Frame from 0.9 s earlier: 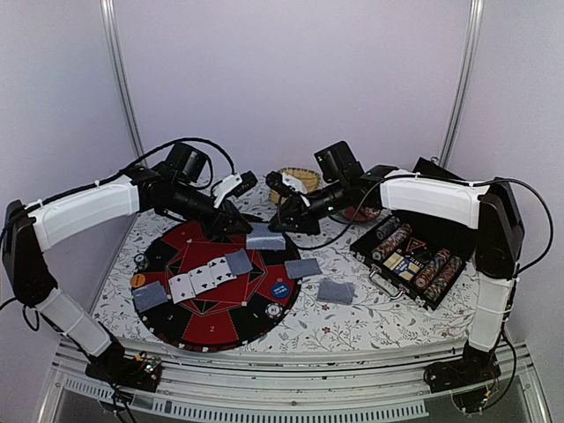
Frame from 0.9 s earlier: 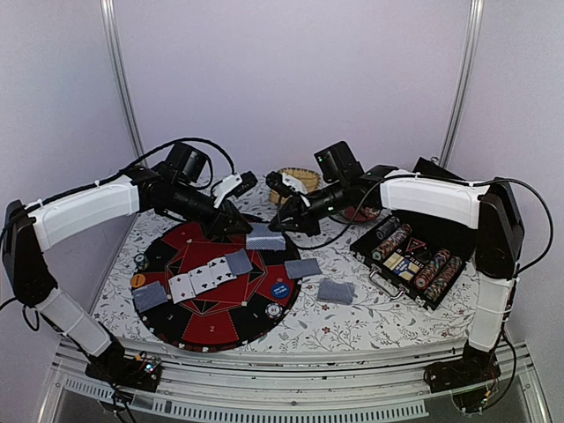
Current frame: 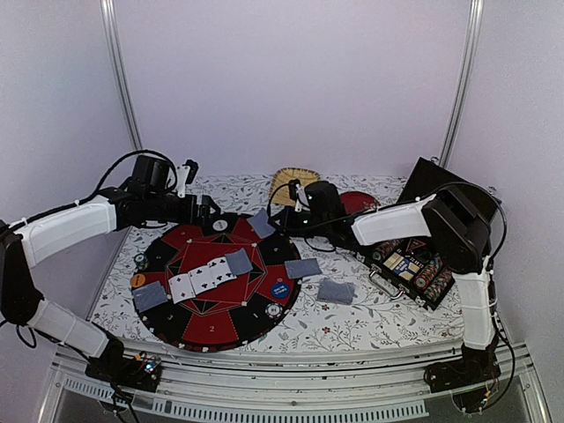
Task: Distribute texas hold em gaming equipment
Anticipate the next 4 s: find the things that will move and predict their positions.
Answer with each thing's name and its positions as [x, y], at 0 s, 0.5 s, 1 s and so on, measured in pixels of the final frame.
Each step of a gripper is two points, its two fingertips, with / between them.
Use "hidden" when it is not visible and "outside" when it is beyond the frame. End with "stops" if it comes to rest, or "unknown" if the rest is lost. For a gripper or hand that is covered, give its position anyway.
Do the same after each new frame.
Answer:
blue-backed playing card: [262, 224] [261, 245] [261, 250] stops
left gripper: [220, 210]/[217, 218] [217, 205]/[213, 214] [215, 204]/[211, 212] [214, 204]/[210, 212] [203, 202]/[199, 213] [173, 206]/[174, 222] [157, 219]/[167, 238] [155, 230]/[174, 251] [156, 217]/[172, 250]
right gripper: [269, 220]/[271, 224] [266, 241]/[267, 244] [266, 246]/[267, 249] [261, 244]/[265, 250] [283, 205]/[291, 219] [361, 179]/[369, 199] [409, 201]/[410, 225] [421, 225]/[414, 251] [425, 218]/[417, 250]

